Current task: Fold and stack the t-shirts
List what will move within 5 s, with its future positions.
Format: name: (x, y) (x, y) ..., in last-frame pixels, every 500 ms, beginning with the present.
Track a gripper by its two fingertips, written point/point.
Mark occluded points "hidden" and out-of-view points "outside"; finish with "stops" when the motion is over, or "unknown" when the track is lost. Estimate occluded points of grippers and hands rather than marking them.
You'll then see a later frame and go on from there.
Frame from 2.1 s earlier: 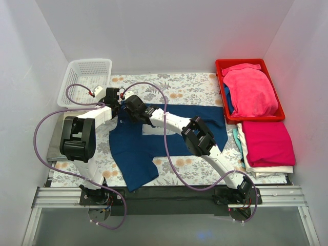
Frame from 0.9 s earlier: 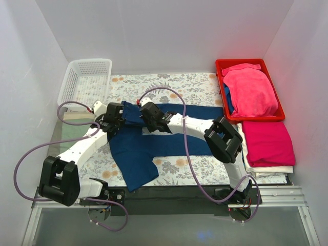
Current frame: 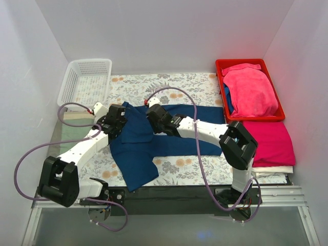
robot's left gripper: (116, 125)/(121, 119) (125, 101)/(129, 98) (124, 101)/(128, 99) (126, 102)/(131, 100) (124, 108)/(129, 107) (123, 108)/(124, 108) (117, 107)/(118, 106) (118, 106)/(118, 106) (117, 107)/(118, 106) (117, 101)/(118, 100) (107, 101)/(108, 99)
robot's right gripper: (155, 126)/(159, 124) (164, 113)/(168, 111) (164, 114)/(167, 113) (163, 114)/(166, 114) (164, 116)/(166, 116) (166, 119)/(166, 119) (168, 121)/(168, 121) (174, 114)/(176, 113) (179, 114)/(180, 114) (187, 114)/(187, 114) (188, 113)/(188, 114)

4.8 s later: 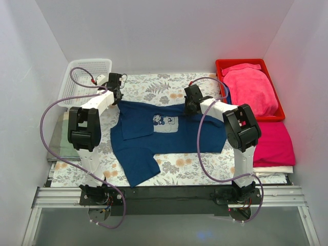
navy blue printed t-shirt: (160, 134) (161, 134) (161, 134) (161, 134) (161, 134) (161, 134) (161, 134) (164, 135) (163, 134) (151, 127) (146, 124)
robot's left gripper: (114, 101)/(115, 100) (109, 99)/(110, 98) (118, 96)/(122, 93) (120, 103)/(123, 101) (119, 102)/(120, 101) (114, 102)/(115, 101) (110, 93)/(114, 90) (135, 100)/(140, 98) (135, 112)/(139, 109) (117, 107)/(121, 103) (116, 105)/(121, 102)
robot's right gripper: (187, 114)/(187, 114) (188, 114)/(188, 114) (188, 114)/(188, 114) (188, 114)/(188, 114) (188, 114)/(188, 114) (188, 114)/(188, 114) (188, 114)/(188, 114) (193, 117)/(194, 117) (194, 118)/(196, 118) (194, 112)/(197, 112) (197, 113)/(200, 113)

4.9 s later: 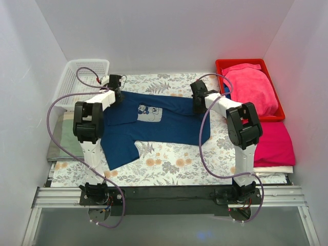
navy blue printed t-shirt: (146, 124) (146, 124) (146, 124) (146, 124) (146, 124) (146, 124) (145, 124) (144, 127) (144, 128) (144, 128) (150, 118)
robot's left gripper: (116, 104)/(120, 101) (119, 98)/(124, 94) (122, 116)/(127, 112) (122, 116)/(126, 112) (122, 116)/(126, 112) (121, 116)/(126, 112) (121, 115)/(122, 115) (120, 116)/(121, 116) (118, 119)/(121, 117) (123, 102)/(126, 99) (123, 98)/(126, 95)
robot's right gripper: (196, 113)/(199, 113) (201, 115)/(205, 115) (203, 121)/(206, 121) (203, 120)/(205, 120) (202, 118)/(205, 118) (203, 119)/(203, 119) (208, 115)/(208, 115) (212, 124)/(212, 124) (209, 125)/(215, 125) (197, 109)/(202, 110) (199, 98)/(204, 98)

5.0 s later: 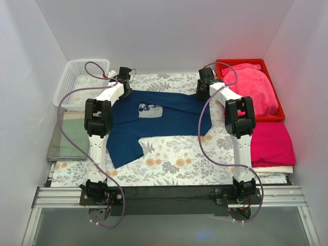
navy blue printed t-shirt: (150, 118) (153, 112) (154, 111) (154, 111) (154, 111) (154, 111) (154, 110) (155, 109) stops
robot's left gripper: (123, 98)/(126, 95) (128, 91)/(131, 88) (121, 92)/(127, 87) (121, 136)/(128, 130) (116, 156)/(122, 149) (120, 159)/(125, 154) (122, 157)/(123, 156) (115, 137)/(115, 136) (113, 135)/(113, 134) (113, 135)/(114, 134) (117, 134)/(117, 133)
robot's right gripper: (199, 98)/(204, 98) (202, 88)/(207, 88) (209, 71)/(215, 72) (211, 112)/(217, 113) (209, 118)/(214, 118) (209, 120)/(214, 121) (211, 123)/(215, 123) (210, 131)/(215, 131) (205, 121)/(210, 121) (202, 105)/(206, 105) (201, 101)/(206, 101)

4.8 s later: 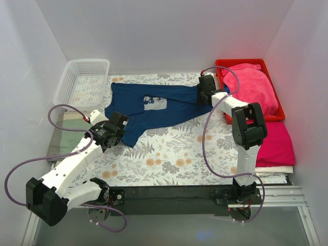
navy blue printed t-shirt: (153, 108) (153, 108) (153, 108) (154, 111) (156, 117) (156, 120) (157, 121) (158, 118) stops
robot's left gripper: (116, 135)/(116, 134) (117, 134)/(118, 133) (117, 134)/(118, 134) (114, 134)/(115, 133) (104, 132)/(105, 131) (106, 133)/(107, 132) (110, 121)/(111, 120) (107, 111)/(108, 110) (112, 101)/(112, 100) (114, 98)/(120, 92) (124, 116)/(129, 112)
robot's right gripper: (200, 100)/(204, 100) (201, 100)/(206, 100) (199, 101)/(202, 101) (207, 112)/(207, 112) (219, 121)/(219, 121) (221, 134)/(221, 134) (218, 123)/(218, 123) (219, 121)/(219, 121) (218, 120)/(218, 120) (217, 118)/(219, 119) (218, 112)/(220, 113)

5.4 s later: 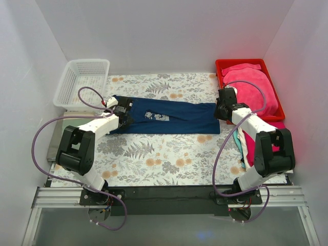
robot's left gripper: (124, 126)/(128, 123) (124, 125)/(128, 122) (125, 120)/(126, 119) (130, 105)/(130, 105) (142, 101)/(143, 100) (147, 99)/(148, 98) (134, 105)/(140, 102) (130, 121)/(135, 117) (128, 109)/(133, 105) (136, 91)/(141, 87) (145, 85)/(153, 80)
robot's right gripper: (216, 115)/(218, 116) (216, 116)/(218, 116) (216, 117)/(217, 117) (216, 117)/(217, 117) (215, 119)/(217, 119) (215, 119)/(216, 119) (212, 119)/(214, 120) (207, 119)/(209, 119) (202, 122)/(203, 122) (190, 133)/(191, 133) (164, 142)/(166, 141)

